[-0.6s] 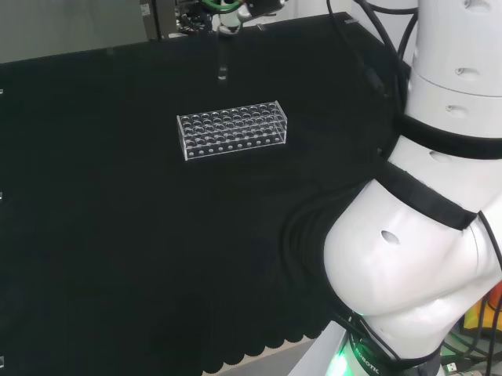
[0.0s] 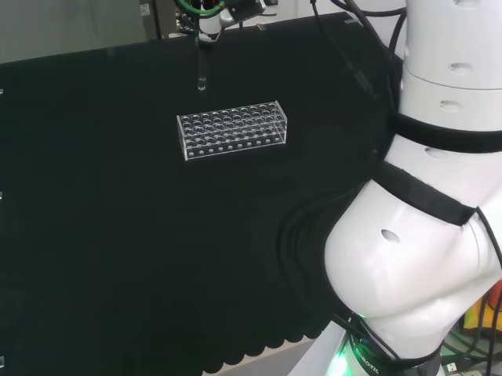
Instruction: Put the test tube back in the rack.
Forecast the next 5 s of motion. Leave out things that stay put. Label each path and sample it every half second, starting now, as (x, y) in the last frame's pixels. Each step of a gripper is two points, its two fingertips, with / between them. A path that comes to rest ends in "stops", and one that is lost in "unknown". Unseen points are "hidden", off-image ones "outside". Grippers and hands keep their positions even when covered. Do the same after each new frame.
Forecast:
clear glass test tube: (203, 62) (204, 71) (205, 80) (205, 85) (206, 91) (208, 96) (207, 97) (207, 99) (206, 103) (206, 106) (207, 110)
robot gripper: (205, 48)/(203, 39) (204, 57)/(203, 48) (204, 66)/(202, 56) (204, 71)/(202, 61) (205, 77)/(204, 68) (207, 82)/(205, 73) (206, 84)/(204, 74) (206, 87)/(204, 78) (203, 90)/(202, 80) (203, 92)/(202, 83) (205, 95)/(203, 86)

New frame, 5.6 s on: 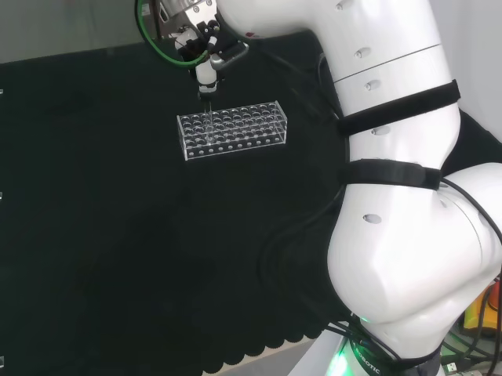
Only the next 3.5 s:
clear glass test tube: (208, 114) (209, 120) (206, 128) (206, 133) stops
robot gripper: (206, 99)/(205, 89) (206, 107)/(205, 97) (203, 114)/(202, 104) (202, 122)/(202, 113) (197, 117)/(187, 94) (189, 107)/(174, 73) (180, 81)/(169, 43) (173, 53)/(166, 13)

